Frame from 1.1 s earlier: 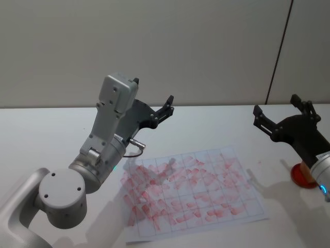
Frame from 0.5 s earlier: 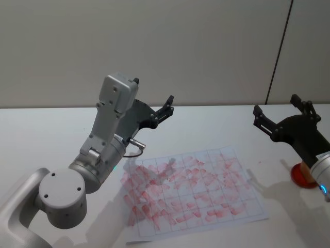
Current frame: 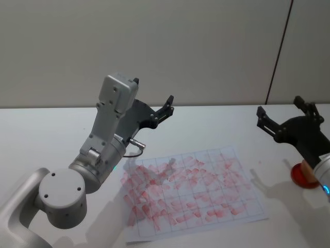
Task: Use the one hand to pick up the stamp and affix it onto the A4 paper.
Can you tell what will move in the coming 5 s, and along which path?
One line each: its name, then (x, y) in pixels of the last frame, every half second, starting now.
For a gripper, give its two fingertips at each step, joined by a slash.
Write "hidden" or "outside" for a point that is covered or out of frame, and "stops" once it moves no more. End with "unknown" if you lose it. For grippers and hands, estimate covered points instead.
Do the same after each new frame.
wooden stamp: (309, 171) (309, 171) (309, 171) (309, 171) (309, 171) (310, 172) (312, 173) (304, 162) (289, 142) (270, 145) (247, 164)
right gripper: (260, 108)/(297, 98) (277, 127)/(313, 119) (293, 145)/(329, 140) (292, 161)/(328, 157) (293, 166)/(320, 163) (302, 169)/(317, 167) (307, 171)/(318, 170) (299, 160)/(310, 159) (284, 141)/(296, 139) (265, 145)/(276, 142) (242, 164)/(253, 160)

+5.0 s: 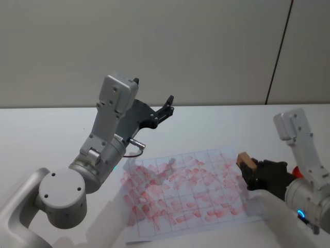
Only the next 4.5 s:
wooden stamp: (247, 164) (248, 178) (242, 186) (246, 176) (250, 166) (254, 156) (278, 159) (303, 162) (308, 166) (309, 170)
right gripper: (242, 164)/(253, 160) (243, 178)/(254, 174) (238, 187)/(248, 182) (241, 177)/(252, 172) (245, 167)/(256, 163) (249, 157)/(260, 153) (274, 159)/(285, 156) (298, 162)/(310, 160) (301, 159)/(320, 156) (299, 154)/(326, 150)

